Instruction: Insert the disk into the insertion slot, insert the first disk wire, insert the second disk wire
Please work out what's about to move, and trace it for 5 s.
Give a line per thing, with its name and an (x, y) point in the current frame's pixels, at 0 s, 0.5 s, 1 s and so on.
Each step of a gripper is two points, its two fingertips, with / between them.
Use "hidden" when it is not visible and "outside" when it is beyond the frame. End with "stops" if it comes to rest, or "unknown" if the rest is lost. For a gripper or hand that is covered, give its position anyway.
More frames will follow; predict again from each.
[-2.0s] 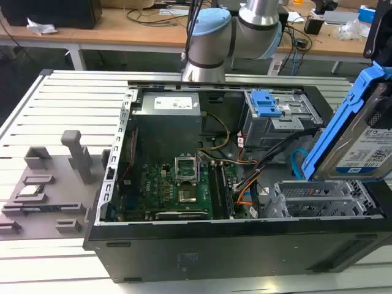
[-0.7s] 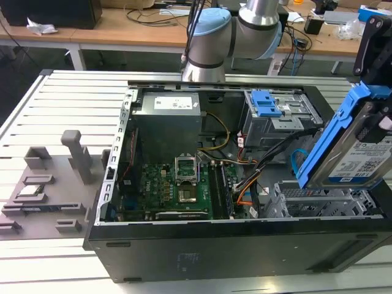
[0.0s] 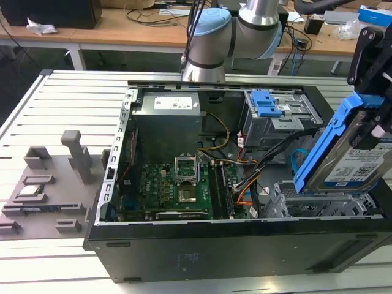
hard disk in blue caddy: (361, 147) (346, 150) (343, 152) (339, 156) (336, 160) (333, 164) (330, 168) (328, 171) (322, 181) (315, 194) (305, 212)
black two-finger gripper: (363, 146)/(360, 138) (345, 149)/(342, 142) (342, 152)/(339, 144) (338, 155)/(335, 147) (336, 159)/(333, 151) (333, 163)/(330, 155) (330, 167)/(327, 159) (328, 170)/(325, 162) (328, 172)/(323, 159) (327, 171)/(321, 158) (324, 167)/(322, 160)

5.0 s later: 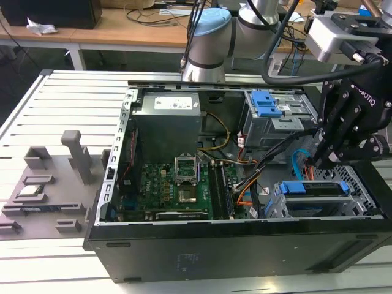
black two-finger gripper: (324, 167)/(322, 160) (323, 165)/(322, 161) (324, 164)/(323, 161) (327, 161)/(325, 158) (329, 158)/(328, 155) (332, 155)/(331, 152) (334, 154)/(333, 151) (332, 155)/(330, 152) (331, 156)/(330, 153) (333, 160)/(327, 149) (335, 163)/(326, 147)

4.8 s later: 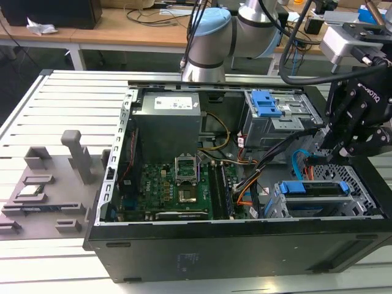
black two-finger gripper: (334, 162)/(326, 146) (335, 163)/(326, 148) (334, 166)/(326, 150) (331, 169)/(323, 154) (329, 167)/(321, 152) (327, 167)/(319, 152) (325, 168)/(318, 153) (324, 167)/(319, 155) (323, 166)/(320, 158) (322, 165)/(320, 160) (327, 177)/(325, 172)

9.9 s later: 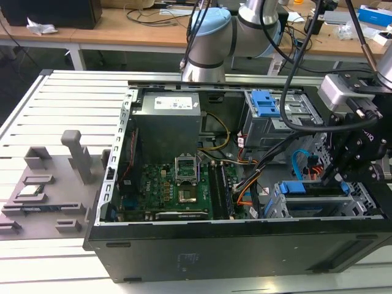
black two-finger gripper: (328, 186)/(326, 181) (329, 188)/(326, 179) (329, 189)/(326, 178) (334, 179)/(332, 173) (339, 170)/(337, 167) (344, 164)/(342, 160) (345, 165)/(340, 156) (345, 166)/(336, 152) (332, 164)/(324, 151) (321, 164)/(315, 152) (314, 165)/(310, 155)

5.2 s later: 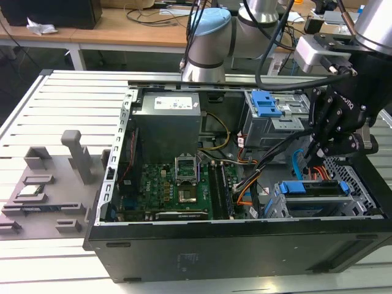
blue SATA data cable: (300, 162) (300, 162) (301, 162) (302, 163) (303, 164) (303, 166) (304, 167) stops
black two-finger gripper: (313, 164)/(311, 158) (313, 164)/(311, 158) (314, 164)/(313, 159) (317, 165)/(315, 160) (317, 170)/(315, 164) (318, 174)/(316, 169) (319, 179)/(317, 173) (319, 183)/(317, 178) (319, 184)/(317, 179) stops

